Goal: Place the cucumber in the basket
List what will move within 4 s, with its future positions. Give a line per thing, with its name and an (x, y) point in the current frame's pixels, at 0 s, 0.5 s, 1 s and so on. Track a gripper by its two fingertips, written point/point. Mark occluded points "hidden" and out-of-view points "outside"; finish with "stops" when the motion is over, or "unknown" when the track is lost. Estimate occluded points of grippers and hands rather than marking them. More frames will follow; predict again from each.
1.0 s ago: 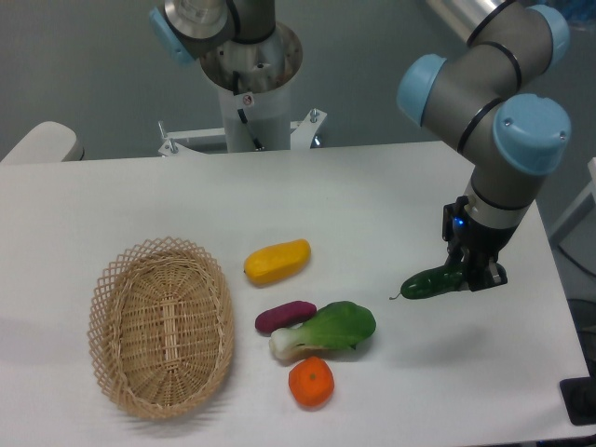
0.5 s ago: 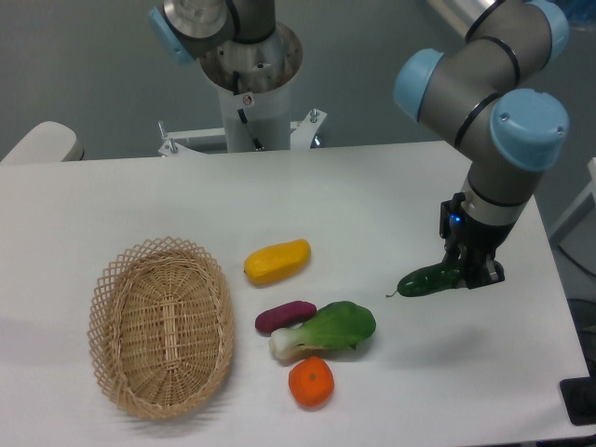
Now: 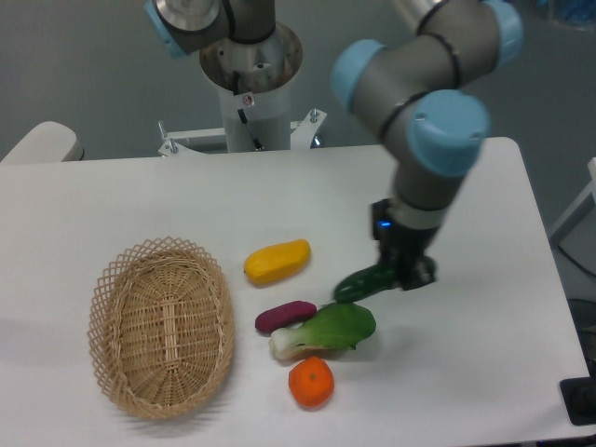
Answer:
dark green cucumber: (383, 277) (276, 288) (170, 299) (163, 319) (162, 323) (164, 327) stops
gripper: (398, 282)/(391, 270) (258, 280)/(248, 270) (175, 295)/(161, 290) (173, 316)/(160, 313) (171, 321)/(157, 318) (184, 323)/(141, 314) (197, 336)/(143, 328) (263, 342)/(207, 325) (392, 307)/(345, 273)

